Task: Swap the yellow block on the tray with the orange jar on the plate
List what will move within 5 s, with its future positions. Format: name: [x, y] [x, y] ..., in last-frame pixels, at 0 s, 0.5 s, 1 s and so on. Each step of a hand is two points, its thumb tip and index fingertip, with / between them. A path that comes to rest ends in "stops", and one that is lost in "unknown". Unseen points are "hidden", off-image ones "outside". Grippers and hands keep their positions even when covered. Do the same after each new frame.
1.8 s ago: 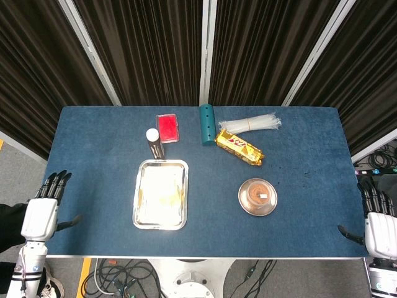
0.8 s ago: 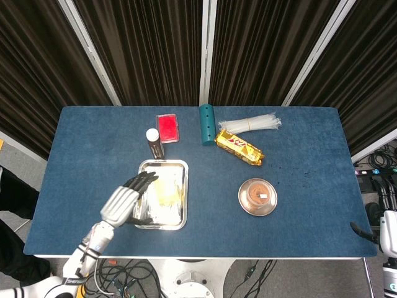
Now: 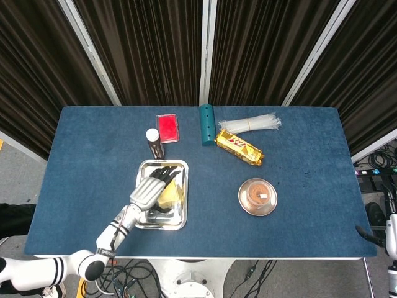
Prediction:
yellow block: [168, 192] [172, 190] [190, 182] [213, 176] [221, 175] stops
orange jar: [259, 195] [259, 195] [259, 195] [259, 195] [259, 195] [259, 195] [259, 195] [259, 195] [257, 196] [227, 198] [211, 203]
left robot hand: [171, 210]/[181, 171] [179, 200]/[184, 174] [198, 189]/[202, 169] [218, 184]/[228, 159] [214, 185]/[228, 154] [163, 188]/[170, 154] [107, 200]/[104, 161] [86, 208]/[79, 167] [80, 210]/[70, 169] [73, 212]/[61, 172] [69, 213]/[56, 174]
right robot hand: [356, 226]/[383, 185] [357, 227]/[385, 186] [362, 228]/[390, 188] [368, 229]/[395, 190] [369, 230]/[396, 191] [344, 224]/[361, 181] [292, 213]/[293, 171] [261, 211]/[256, 172] [257, 208]/[252, 181] [231, 212]/[221, 183] [217, 217]/[202, 184]

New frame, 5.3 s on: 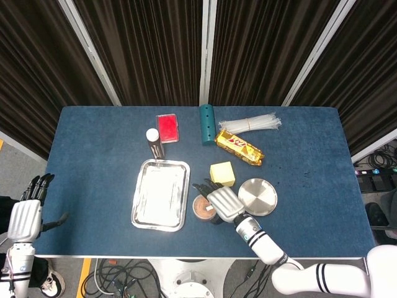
yellow block: [222, 175] [222, 175] [222, 175] [239, 182] [262, 191] stops
left robot hand: [67, 214]/[54, 175] [70, 214]/[58, 175] [70, 214]/[58, 174] [73, 213]/[60, 174] [76, 213]/[64, 174] [78, 213]/[68, 173] [96, 210]/[92, 170] [154, 215]/[168, 178] [190, 226]/[216, 196] [202, 225]/[226, 203] [202, 218]/[220, 202]
right robot hand: [211, 220]/[192, 185] [231, 196]/[216, 156] [226, 187]/[210, 151] [238, 193]/[228, 166] [262, 203]/[254, 176] [263, 204]/[256, 172] [275, 196]/[273, 154] [313, 178]/[332, 132] [329, 176]/[356, 132] [335, 177]/[363, 134] [335, 178]/[363, 135]

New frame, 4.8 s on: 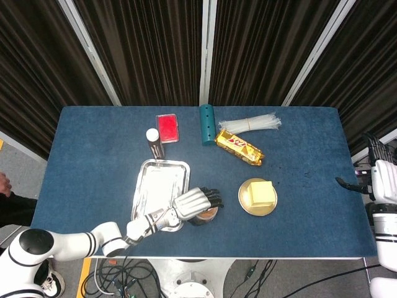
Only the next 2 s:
orange jar: [205, 207] [198, 200] [174, 187] [164, 182] [162, 177]
left robot hand: [205, 222]/[223, 206] [199, 212]/[215, 195] [178, 200]/[189, 184] [169, 194]/[179, 170] [138, 197]/[147, 160]
right robot hand: [336, 178]/[364, 135] [334, 178]/[362, 135] [331, 180]/[358, 136] [328, 180]/[355, 137] [333, 187]/[359, 144]

